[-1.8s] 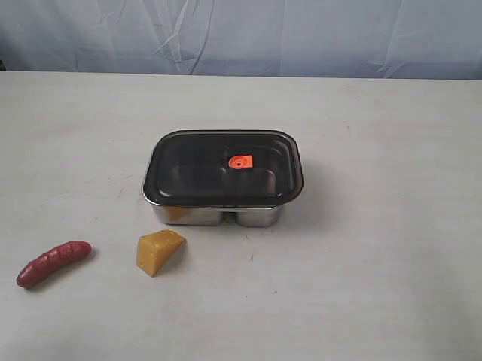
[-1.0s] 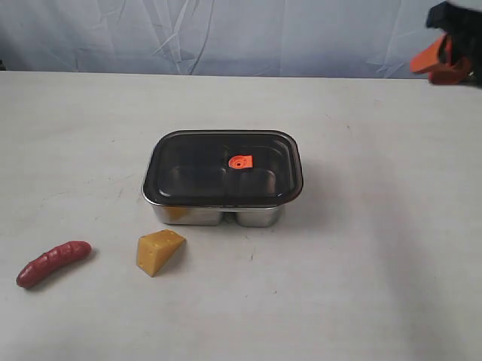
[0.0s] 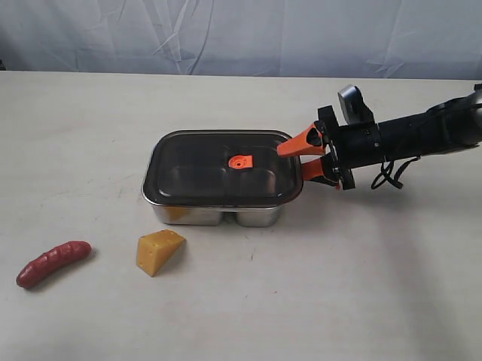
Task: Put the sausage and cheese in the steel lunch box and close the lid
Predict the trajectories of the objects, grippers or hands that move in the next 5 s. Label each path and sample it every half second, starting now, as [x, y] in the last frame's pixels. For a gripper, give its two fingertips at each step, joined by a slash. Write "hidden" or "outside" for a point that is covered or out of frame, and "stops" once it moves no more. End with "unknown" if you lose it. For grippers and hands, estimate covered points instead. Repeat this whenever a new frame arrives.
transparent lid with orange valve: [223, 168] [223, 167] [224, 164] [225, 163] [227, 168] [228, 173] [229, 174] [229, 175] [234, 176] [254, 164] [266, 97]
robot's right gripper: [277, 150]/[288, 173] [280, 157]/[284, 166] [280, 155]/[285, 164] [282, 147]/[286, 156] [285, 159]/[290, 167] [286, 164]/[293, 175] [288, 169]/[296, 180] [289, 171]/[298, 182] [292, 171]/[298, 179] [309, 150]/[313, 157] [317, 72]/[321, 78]

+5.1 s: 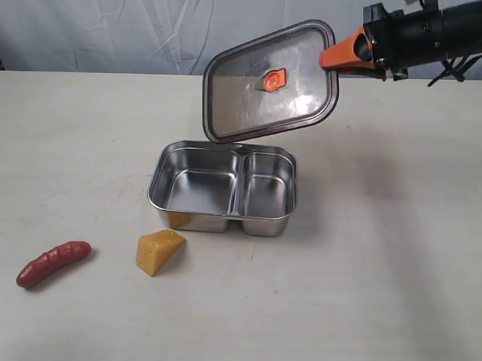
transparent lid with orange valve: [270, 82] [346, 67] [375, 107] [392, 125] [386, 147] [374, 172] [374, 182] [422, 218] [378, 237] [356, 248] [354, 250]
robot's right gripper: [320, 59]/[325, 64] [382, 22]/[390, 22] [406, 71]/[414, 67] [419, 97]/[426, 89] [396, 111]/[402, 104] [371, 200]/[378, 192] [378, 228]/[385, 219] [380, 248]/[382, 243] [350, 274]/[351, 273] [338, 290]/[350, 263] [339, 174]/[340, 172]

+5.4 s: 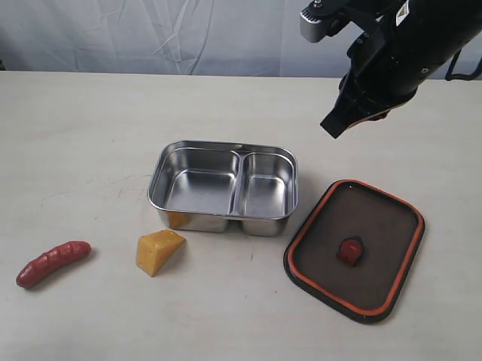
red sausage: [53, 262] [53, 262] [53, 262] [53, 262] [53, 262] [53, 262] [53, 262] [53, 262] [63, 258] [91, 181] [139, 139]
robot's left gripper: outside outside outside outside [27, 195]/[47, 203] [33, 235]/[59, 252] [37, 253]/[59, 269] [45, 255]/[70, 270] [56, 264]/[72, 272] [81, 175]/[98, 179] [151, 133]/[168, 141]
robot's right gripper: [337, 123]/[337, 123] [332, 122]/[333, 122] [331, 118]/[332, 118] [332, 118]/[332, 117] [333, 117]/[333, 117] [342, 144]/[342, 143] [342, 141]/[342, 141] [342, 141]/[343, 141] [343, 141]/[343, 141] [344, 142]/[344, 141] [345, 145]/[346, 145]

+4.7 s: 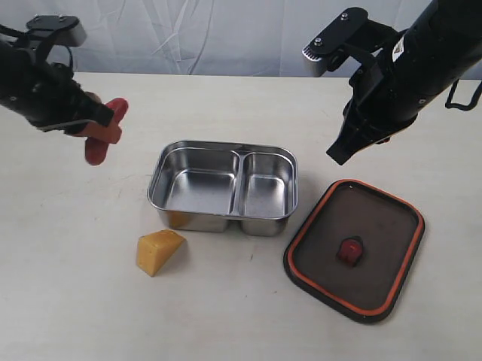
red sausage: [105, 131] [161, 144] [188, 162] [194, 183] stops
yellow cheese wedge: [158, 250] [158, 250] [158, 250] [158, 250] [158, 250] [158, 250] [158, 250] [158, 250] [158, 251] [154, 255] [140, 272]
robot's left gripper: [103, 134]/[121, 139] [167, 144]/[183, 153] [182, 158]/[201, 169] [173, 169]/[197, 186] [138, 194]/[145, 198] [149, 248]/[150, 248] [154, 266]/[154, 266] [127, 253]/[150, 272] [137, 217]/[171, 241] [142, 245]/[174, 265] [135, 272]/[156, 286]
robot's right gripper: [344, 142]/[344, 141] [347, 148]/[347, 148] [348, 151]/[349, 151] [349, 152]/[349, 152] [357, 152]/[357, 152] [361, 151]/[361, 151] [361, 149]/[361, 149] stops

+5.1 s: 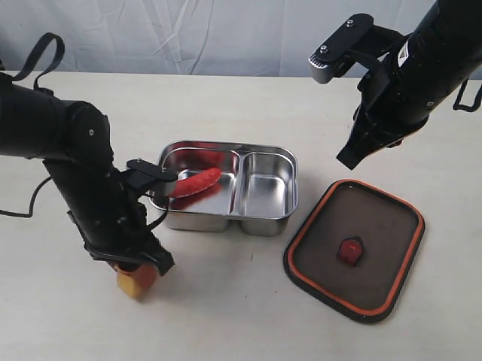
transparent lid with orange valve: [354, 250] [354, 250] [354, 250] [354, 250] [354, 250] [354, 250] [354, 250] [354, 250] [353, 250] [353, 243] [373, 244]
yellow cheese wedge: [137, 275] [176, 175] [225, 157] [253, 161] [258, 175] [265, 197] [266, 202] stops
robot's left gripper: [131, 273]/[153, 287] [165, 178]/[188, 191] [221, 153]/[241, 165] [243, 166]/[262, 178] [249, 166]/[268, 178] [256, 162]/[280, 175] [255, 170]/[255, 170] [252, 176]/[252, 176] [250, 176]/[250, 176] [248, 176]/[248, 177] [210, 130]/[210, 130]
robot's right gripper: [359, 146]/[359, 146] [359, 142]/[360, 141] [385, 123]/[386, 122] [419, 117]/[420, 117] [423, 118]/[423, 118] [428, 114]/[428, 113] [450, 146]/[453, 145] [394, 206]/[416, 203] [394, 219]/[414, 215] [405, 217]/[407, 217] [433, 201]/[436, 201]

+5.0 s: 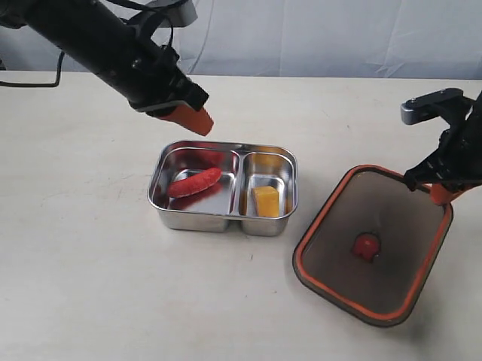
transparent lid with orange valve: [373, 244] [371, 217] [353, 197] [330, 179] [318, 164] [306, 155] [292, 146] [278, 137] [244, 95] [206, 97] [218, 129]
robot's left gripper: [210, 130]/[210, 130] [221, 128]/[237, 128] [239, 123]/[260, 115] [250, 119]/[270, 107] [266, 121]/[286, 109] [280, 128]/[294, 121] [279, 128]/[285, 127] [257, 129]/[262, 131] [194, 35]/[199, 45] [211, 76]/[213, 90] [215, 108]/[215, 121]
robot's right gripper: [433, 201]/[436, 201] [458, 163]/[461, 162] [423, 143]/[425, 142] [398, 124]/[400, 123] [392, 114]/[394, 113] [380, 106]/[382, 105] [378, 105]/[380, 104] [376, 88]/[409, 73] [437, 44]/[480, 28] [446, 44]/outside [446, 44]/outside

